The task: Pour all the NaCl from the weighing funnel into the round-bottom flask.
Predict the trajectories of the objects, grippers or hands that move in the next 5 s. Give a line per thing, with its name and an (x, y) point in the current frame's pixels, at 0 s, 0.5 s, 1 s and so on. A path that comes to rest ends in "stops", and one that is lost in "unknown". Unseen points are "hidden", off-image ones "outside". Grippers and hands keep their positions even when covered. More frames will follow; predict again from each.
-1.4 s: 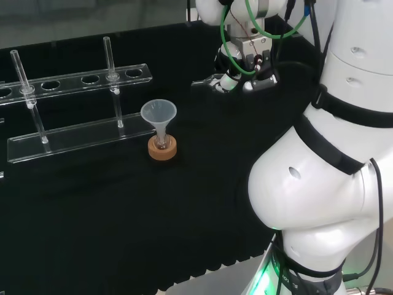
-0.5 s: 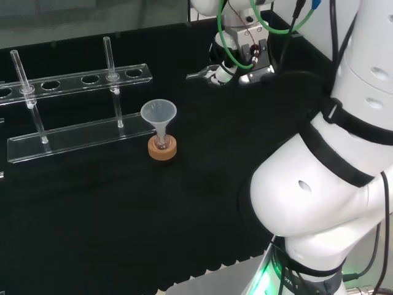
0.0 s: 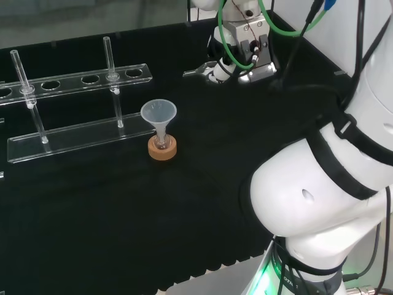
clear glass weighing funnel: (205, 71) (199, 77) (194, 83) (189, 90) (185, 96) (181, 98) (179, 96) (177, 95) stops
robot's hand: (217, 80) (213, 83) (206, 90) (201, 102) (198, 105) (195, 105) (194, 101) (194, 98) (195, 95) stops

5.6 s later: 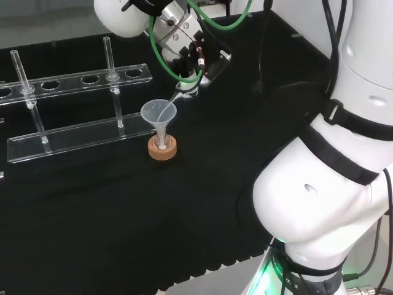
clear glass weighing funnel: (177, 93) (177, 93) (174, 91) (174, 91) (175, 91) (176, 91) (176, 91) (175, 90) (174, 88) (177, 84) (181, 84)
robot's hand: (194, 92) (194, 93) (189, 89) (190, 90) (190, 88) (190, 87) (190, 87) (190, 88) (190, 87) (194, 84) (198, 85)

